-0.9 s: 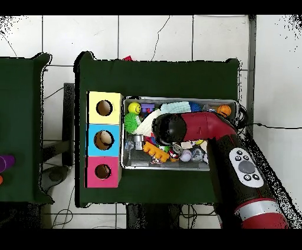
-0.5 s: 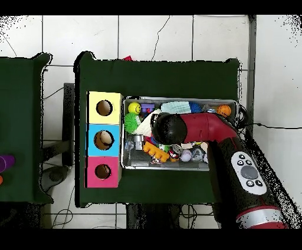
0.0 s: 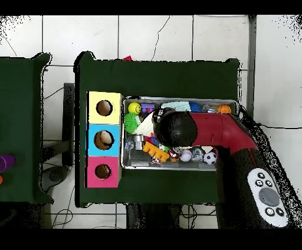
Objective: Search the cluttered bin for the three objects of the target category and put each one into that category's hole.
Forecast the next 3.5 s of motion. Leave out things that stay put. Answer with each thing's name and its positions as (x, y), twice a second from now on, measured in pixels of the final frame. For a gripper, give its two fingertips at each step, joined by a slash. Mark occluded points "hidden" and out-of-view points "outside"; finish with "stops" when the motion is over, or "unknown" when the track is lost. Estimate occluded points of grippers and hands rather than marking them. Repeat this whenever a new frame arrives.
gripper: (163, 113)/(173, 115) (186, 116)/(195, 119) (191, 123)/(200, 126) (184, 125)/(193, 128) (181, 127)/(189, 130) (189, 125)/(197, 129) (192, 124)/(200, 127) (194, 119)/(202, 122)

